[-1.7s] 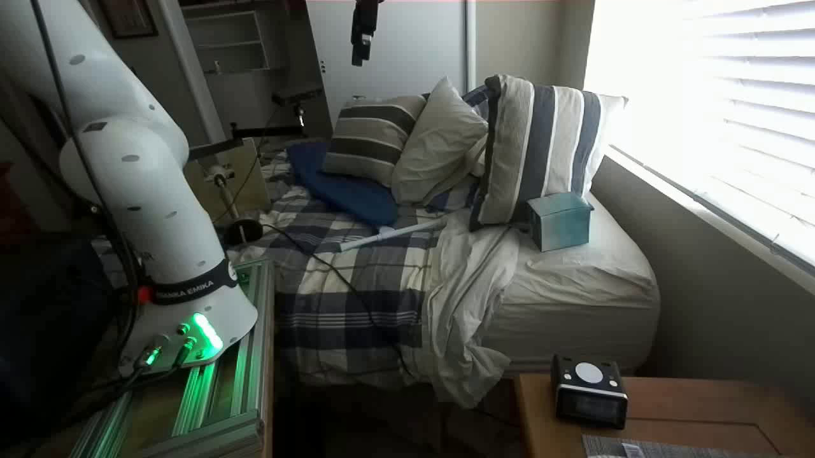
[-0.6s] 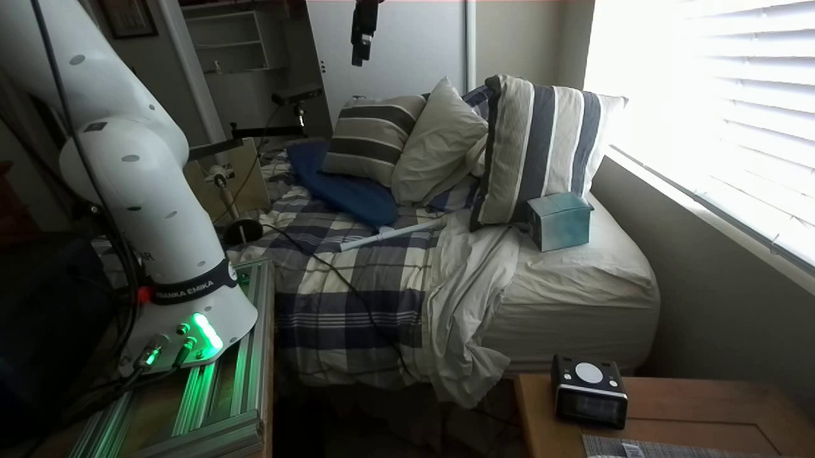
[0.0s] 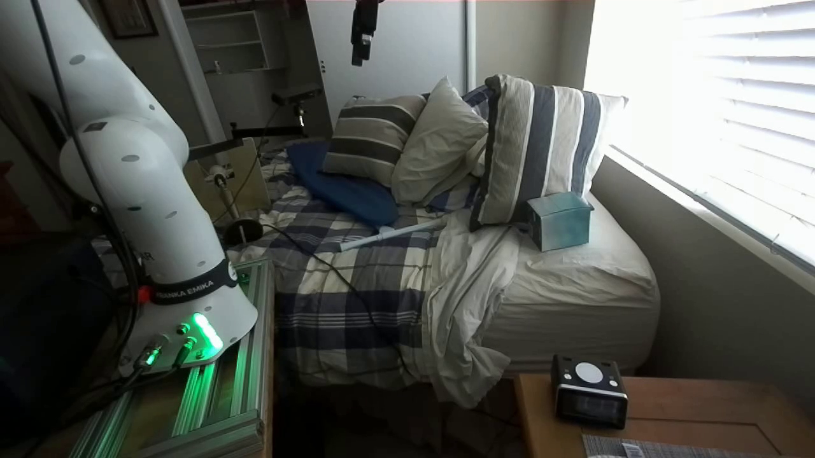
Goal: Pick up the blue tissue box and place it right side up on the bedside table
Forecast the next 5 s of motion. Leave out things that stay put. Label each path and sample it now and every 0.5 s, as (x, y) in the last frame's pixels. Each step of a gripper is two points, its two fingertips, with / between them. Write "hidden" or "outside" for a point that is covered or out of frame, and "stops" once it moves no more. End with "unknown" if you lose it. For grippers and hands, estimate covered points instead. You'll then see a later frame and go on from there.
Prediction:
gripper: (365, 57)/(359, 64) (365, 57)/(359, 64) (390, 67)/(387, 71) (471, 94)/(471, 90) (512, 116)/(510, 109) (515, 116)/(513, 109) (517, 120)/(516, 113) (543, 160)/(551, 151) (551, 185)/(568, 174) (557, 193)/(575, 181) (563, 198)/(578, 185)

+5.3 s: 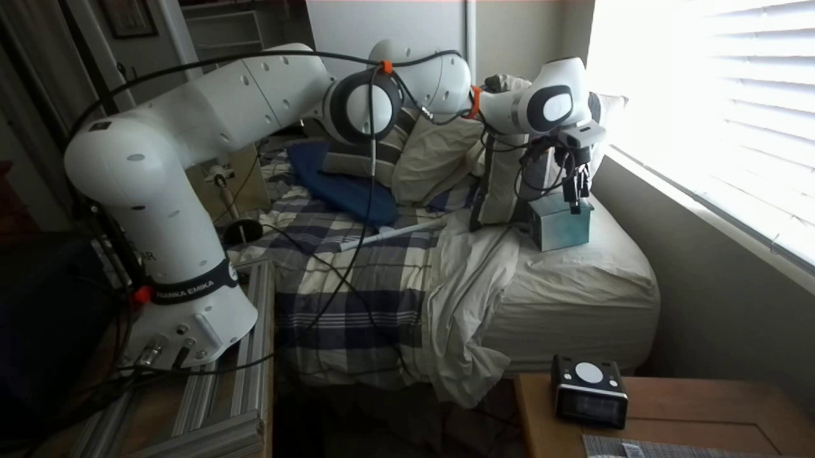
blue tissue box: (560, 221) (560, 221) (554, 223) (542, 224) (530, 224) stops
gripper: (576, 211)/(584, 196) (592, 220)/(591, 198) (571, 221)/(574, 201) (543, 204)/(555, 193) (508, 196)/(526, 194) (486, 186)/(507, 188) (516, 173)/(536, 166) (533, 175)/(547, 163) (530, 175)/(544, 163) (540, 199)/(549, 183) (533, 224)/(539, 206)

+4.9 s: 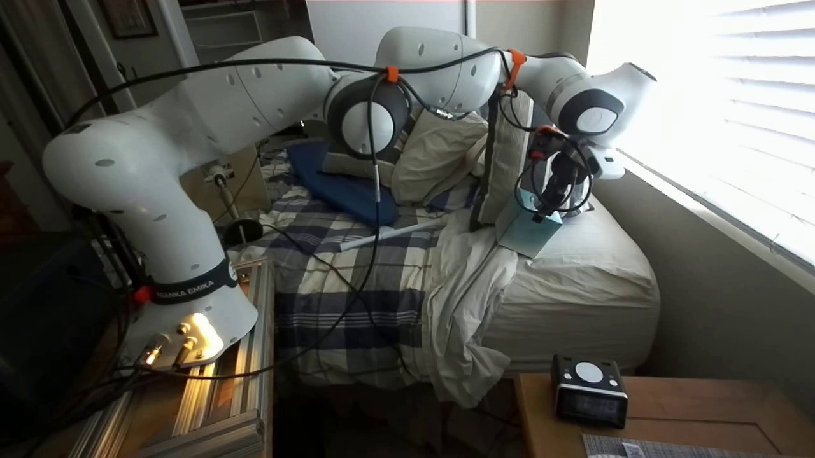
blue tissue box: (528, 223) (528, 225) (528, 226) (563, 192) (604, 167) (614, 167) (689, 185) (781, 244) (801, 331) (784, 364) (762, 376)
gripper: (535, 221)/(541, 204) (523, 230)/(527, 213) (524, 223)/(526, 216) (541, 192)/(542, 191) (593, 163)/(594, 162) (599, 161)/(600, 160) (653, 177)/(655, 175) (763, 239)/(766, 238) (781, 321)/(786, 321) (749, 332)/(754, 332) (717, 354)/(722, 354)

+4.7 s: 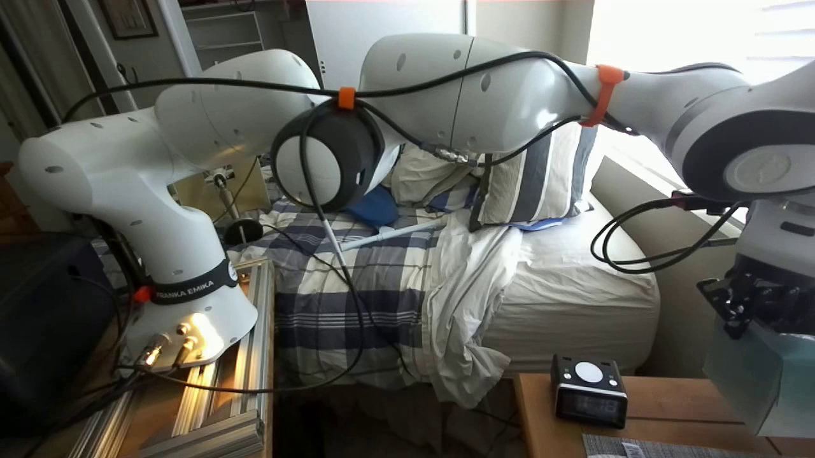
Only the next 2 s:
blue tissue box: (772, 370) (753, 381) (739, 389) stops
gripper: (733, 335)/(738, 335) (704, 366)/(716, 366) (716, 325)/(765, 320) (687, 223)/(734, 204) (633, 160)/(659, 143)

